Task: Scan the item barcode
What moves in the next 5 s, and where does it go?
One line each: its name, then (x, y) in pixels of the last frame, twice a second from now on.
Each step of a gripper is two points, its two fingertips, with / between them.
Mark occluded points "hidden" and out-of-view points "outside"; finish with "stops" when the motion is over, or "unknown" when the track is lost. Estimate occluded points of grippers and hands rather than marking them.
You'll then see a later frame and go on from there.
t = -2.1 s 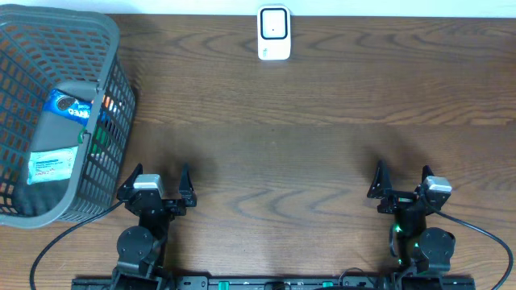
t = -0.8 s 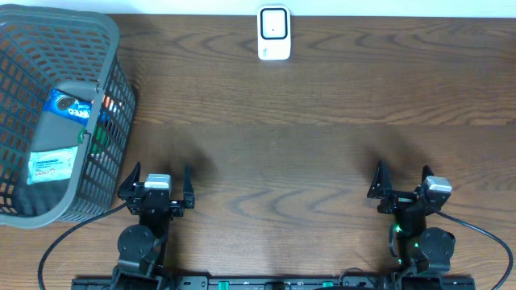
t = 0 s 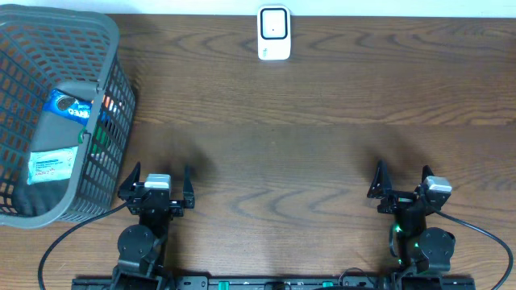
small jar with green lid: (95, 141) (95, 141) (95, 141) (95, 141) (95, 141) hidden (95, 141) (95, 141) (95, 141) hidden (105, 164)
robot's left gripper: (138, 165)/(182, 166) (137, 165)/(181, 166) (137, 164)/(181, 166) (162, 161)/(204, 171) (160, 134)/(206, 145) (83, 105)/(141, 91) (3, 122)/(41, 80) (40, 135)/(70, 99) (72, 155)/(97, 124) (87, 178)/(112, 151) (71, 169)/(97, 139)

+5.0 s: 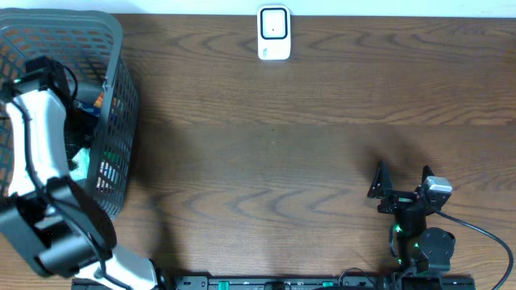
small jar with green lid: (105, 164) (107, 165) hidden hidden hidden (93, 152) (93, 105) hidden hidden hidden hidden
light teal wipes pack: (64, 167) (68, 170) (70, 172) hidden hidden (73, 173) stops
blue Oreo pack: (82, 108) (86, 112) (90, 114) (92, 116) stops
orange snack packet: (108, 102) (112, 103) (116, 104) (118, 105) stops
robot's left gripper: (74, 167)/(97, 141) (65, 173)/(105, 152) (82, 190)/(120, 171) (92, 193)/(124, 176) (103, 203)/(127, 189) (64, 152)/(91, 136) (90, 78)/(124, 66) (215, 73)/(246, 71) (248, 114)/(272, 105) (239, 133)/(262, 126) (240, 122)/(264, 117)

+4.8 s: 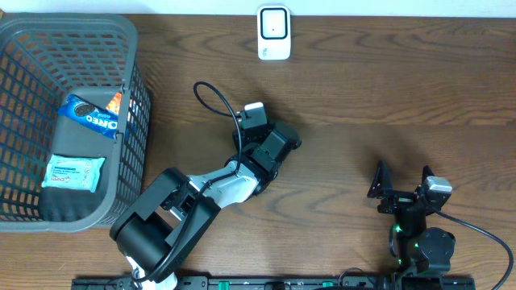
light teal wipes pack: (73, 173) (73, 173) (73, 173) hidden hidden hidden (73, 173) (74, 173) (75, 174) (57, 173) hidden
robot's left gripper: (242, 125)/(265, 119) (237, 124)/(268, 118) (233, 99)/(278, 100) (55, 149)/(106, 118) (37, 160)/(76, 123) (63, 173)/(93, 141) (78, 187)/(99, 156) (65, 185)/(84, 154) (70, 191)/(84, 162) (68, 186)/(69, 184) (49, 144)/(49, 143)

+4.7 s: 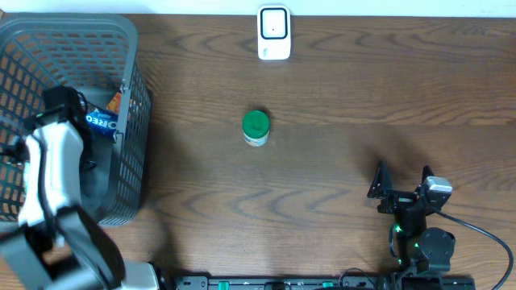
light teal wipes pack: (48, 173) hidden hidden (87, 172) (87, 172) (86, 171) (82, 169) (77, 166) (78, 167) (78, 167) (71, 154)
robot's left gripper: (53, 181)/(54, 179) (91, 99)/(91, 98) (64, 138)/(77, 102) (67, 161)/(70, 126) (103, 172)/(107, 146) (107, 172)/(112, 146) (109, 161)/(110, 160) (54, 151)/(54, 150) (66, 172)/(74, 143) (71, 173)/(79, 146) (79, 168)/(79, 166)

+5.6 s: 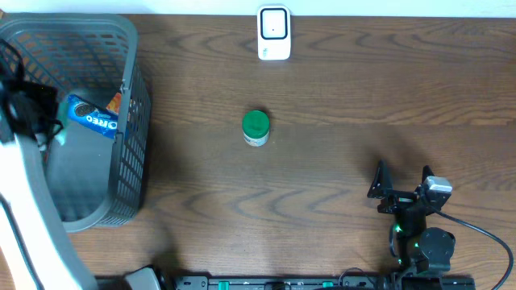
light teal wipes pack: (52, 125) (233, 87) (312, 112) (309, 131) (324, 146) (333, 152) (333, 152) (331, 150) (327, 148) (323, 145) (319, 141)
robot's left gripper: (43, 116)/(44, 111) (256, 82)/(259, 80) (328, 123)/(331, 122) (298, 125)/(302, 125) (294, 121)/(312, 123) (315, 135)/(316, 136) (342, 146)/(343, 146) (330, 162)/(331, 162) (335, 133)/(336, 133) (323, 139)/(324, 139) (316, 134)/(318, 134)

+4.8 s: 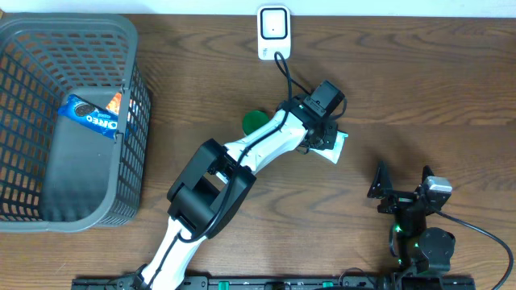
blue Oreo pack: (93, 118) (93, 118) (93, 118) (93, 118) (93, 118) (93, 118) (93, 118) (93, 118) (91, 121) (69, 99) (179, 99)
robot's left gripper: (321, 138)/(322, 138) (313, 123)/(315, 123) (304, 134)/(306, 134) (274, 92)/(317, 98) (57, 100)/(102, 66) (49, 131)/(75, 93) (71, 122)/(93, 91) (82, 135)/(102, 108) (89, 129)/(91, 128) (41, 101)/(42, 99) (177, 101)/(179, 100)

